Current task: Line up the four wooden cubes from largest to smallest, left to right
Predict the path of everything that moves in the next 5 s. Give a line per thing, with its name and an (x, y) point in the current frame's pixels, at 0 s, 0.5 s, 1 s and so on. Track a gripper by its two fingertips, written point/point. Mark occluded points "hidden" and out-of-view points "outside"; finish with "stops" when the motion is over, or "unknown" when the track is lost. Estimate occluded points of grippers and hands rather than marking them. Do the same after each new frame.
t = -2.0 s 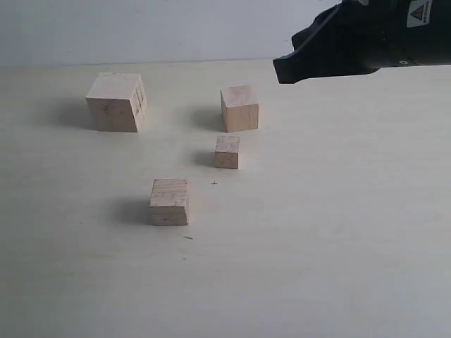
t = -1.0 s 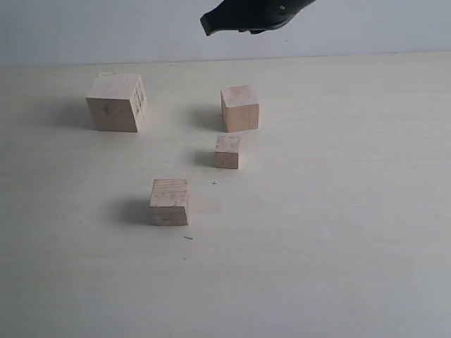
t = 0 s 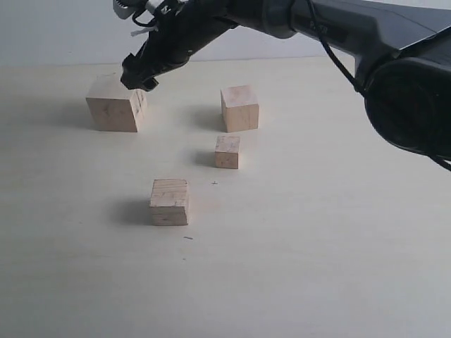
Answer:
largest wooden cube: (117, 102) (117, 102) (117, 101) (118, 101) (118, 100) (112, 106) (150, 87) (128, 132) (128, 154) stops
robot's right gripper: (127, 83)/(161, 52) (116, 100)/(144, 62) (108, 110)/(134, 71) (110, 98)/(136, 57) (114, 112)/(139, 72) (115, 117)/(135, 82) (130, 88)/(141, 55) (120, 125)/(131, 93) (106, 163)/(118, 129) (105, 161)/(119, 128) (96, 6)/outside

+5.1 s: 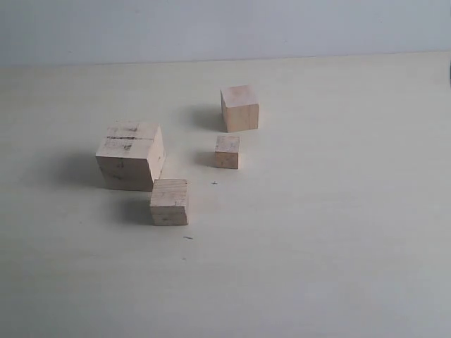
largest wooden cube: (131, 156) (131, 156) (131, 156) (131, 156) (131, 156) (131, 156) (131, 156) (129, 155) (119, 155) (117, 155) (114, 155)
second-largest wooden cube: (240, 108) (240, 108) (240, 108) (239, 109) (223, 99) (197, 82) (187, 139) (174, 159) (165, 158) (163, 158) (160, 158)
robot's right gripper: outside (220, 36)/(221, 36) (217, 104)/(264, 86) (215, 116)/(259, 102) (222, 93)/(255, 81) (194, 94)/(212, 70) (192, 150)/(197, 125) (181, 173)/(182, 144) (172, 174)/(168, 142) (169, 171)/(166, 140) (171, 174)/(167, 134)

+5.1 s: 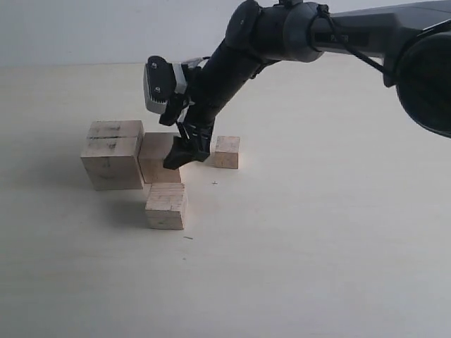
largest wooden cube: (113, 155) (113, 155) (113, 155) (113, 155) (113, 155) (113, 155) (113, 155) (113, 155) (108, 156) (96, 157) (89, 158)
second-largest wooden cube: (160, 158) (162, 158) (162, 158) (162, 158) (162, 158) (162, 158) (162, 158) (162, 158) (156, 159) (143, 163) (137, 163)
third-largest wooden cube: (166, 206) (166, 206) (166, 206) (166, 206) (166, 206) (166, 206) (176, 189) (193, 160) (195, 146) (178, 152) (180, 149)
smallest wooden cube: (227, 152) (227, 152) (227, 152) (227, 152) (227, 152) (227, 152) (226, 152) (224, 151) (216, 151) (199, 153) (197, 151)
robot's right gripper: (167, 164)/(164, 123) (189, 60)/(208, 13) (219, 142)/(233, 105) (224, 163)/(238, 128) (191, 202)/(207, 168) (161, 210)/(179, 167) (165, 231)/(178, 195) (202, 180)/(208, 149) (202, 160)/(206, 132) (181, 174)/(182, 146) (181, 171)/(182, 143)

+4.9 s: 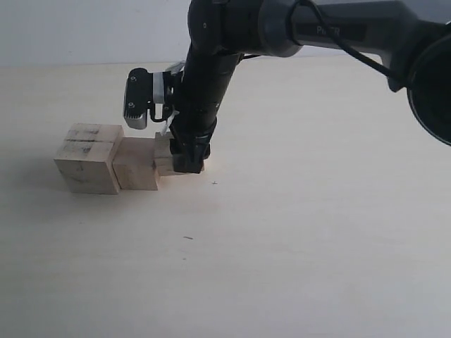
third-largest wooden cube: (173, 154) (211, 133) (182, 153) (177, 166) stops
smallest wooden cube: (194, 154) (208, 140) (208, 140) (208, 140) (208, 140) (208, 140) (208, 140) (208, 140) (208, 140) (213, 133) (222, 124)
robot's right gripper: (179, 171)/(180, 143) (216, 151)/(220, 126) (184, 188)/(189, 163) (181, 179)/(185, 153) (180, 181)/(185, 155) (164, 158)/(175, 110) (220, 76)/(228, 60) (206, 135)/(232, 104) (201, 140)/(229, 109) (208, 140)/(226, 120) (226, 115)/(238, 97)

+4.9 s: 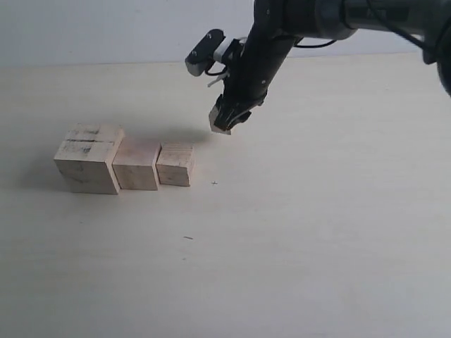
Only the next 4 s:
smallest wooden cube: (222, 118) (223, 147) (202, 164) (201, 165) (200, 161) stops
robot's right gripper: (224, 126)/(237, 109) (229, 157)/(237, 139) (207, 173)/(215, 153) (207, 176)/(213, 155) (206, 173)/(211, 151) (203, 142)/(220, 107) (314, 43)/(315, 43) (422, 197)/(422, 197) outside

